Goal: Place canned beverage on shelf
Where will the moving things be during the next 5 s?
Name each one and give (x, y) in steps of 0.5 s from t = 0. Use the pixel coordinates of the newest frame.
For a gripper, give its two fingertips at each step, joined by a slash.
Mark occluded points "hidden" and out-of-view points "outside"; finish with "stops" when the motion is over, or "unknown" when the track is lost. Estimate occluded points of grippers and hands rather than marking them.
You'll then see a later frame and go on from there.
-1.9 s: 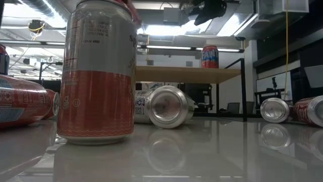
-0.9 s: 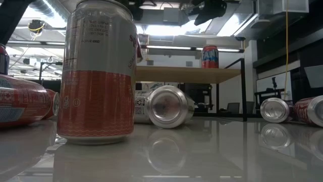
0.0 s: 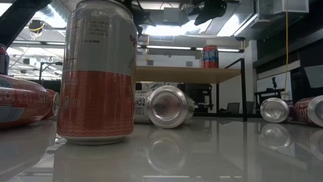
robot's left gripper: (123, 59)/(126, 55) (125, 57)/(128, 54) (125, 57)/(129, 54) (125, 57)/(130, 53) (125, 57)/(129, 54) (125, 57)/(129, 53) (125, 57)/(129, 53) (124, 57)/(128, 54) (124, 57)/(129, 54) (121, 47)/(126, 43) (107, 21)/(112, 10)

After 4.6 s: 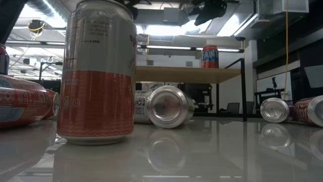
robot's left gripper: (120, 43)/(124, 38) (102, 20)/(106, 7) (86, 27)/(84, 9) (85, 50)/(82, 34) stops
robot's right gripper: (193, 6)/(195, 25) (193, 6)/(195, 25) (194, 7)/(196, 26) outside/(203, 17) outside/(210, 17) (238, 6)/(237, 22) (235, 9)/(237, 30) outside outside outside outside

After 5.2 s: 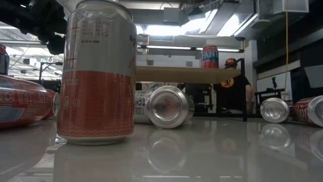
white and pink sparkling water can: (98, 72) (98, 72) (98, 72) (98, 72) (98, 72) (98, 72) (98, 72) (98, 72) (98, 73) (113, 33) (139, 27)
robot's right gripper: outside outside/(131, 6) outside/(127, 21) outside/(120, 36) (84, 20)/(117, 56) (77, 12)/(113, 51) (77, 12)/(113, 51) (72, 25)/(110, 59) (78, 29)/(106, 54) outside/(122, 20) (134, 5)/(151, 18)

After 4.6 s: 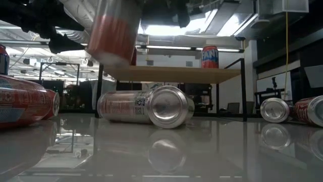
white and pink sparkling water can: (117, 23) (145, 28) (164, 32) (181, 45) (186, 49) stops
robot's right gripper: outside/(128, 15) (139, 9)/(156, 20) (160, 17)/(174, 24) (173, 33)/(187, 38) (177, 41)/(191, 43) (176, 41)/(191, 44) (173, 40)/(193, 44) (180, 18)/(196, 25) (180, 8)/(186, 13) (180, 20)/(184, 26) (178, 35)/(181, 41)

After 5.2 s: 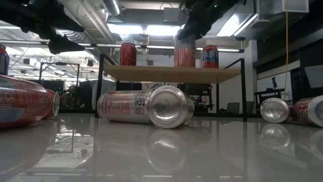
white and pink sparkling water can: (185, 49) (185, 49) (185, 49) (195, 45) (204, 41) (213, 42) (220, 45) (221, 49) (220, 52) (217, 53) (217, 53)
robot's right gripper: (177, 39)/(180, 44) (177, 39)/(182, 46) (177, 41)/(184, 46) (177, 36)/(186, 41) (192, 31)/(201, 35) (205, 35)/(216, 38) (210, 41)/(222, 42) (209, 42)/(222, 42) (208, 48)/(221, 47) (206, 50)/(220, 49) (205, 51)/(221, 50)

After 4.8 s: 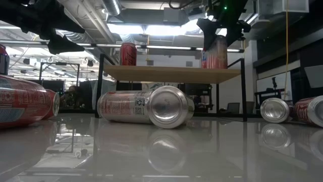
robot's left gripper: (85, 50)/(85, 33) (85, 50)/(85, 33) (85, 50)/(85, 33) (85, 50)/(85, 33) (85, 50)/(85, 33) (85, 50)/(85, 33) (85, 50)/(85, 33) (86, 47)/(84, 26) (92, 29)/outside (78, 23)/outside outside
robot's right gripper: (205, 51)/(222, 50) (206, 49)/(223, 47) (202, 39)/(219, 38) (195, 6)/(212, 14) (215, 36)/(232, 38) (206, 48)/(223, 48) (206, 55)/(223, 54) (206, 54)/(222, 54) (202, 43)/(218, 47) (200, 37)/(215, 44) (200, 37)/(215, 43)

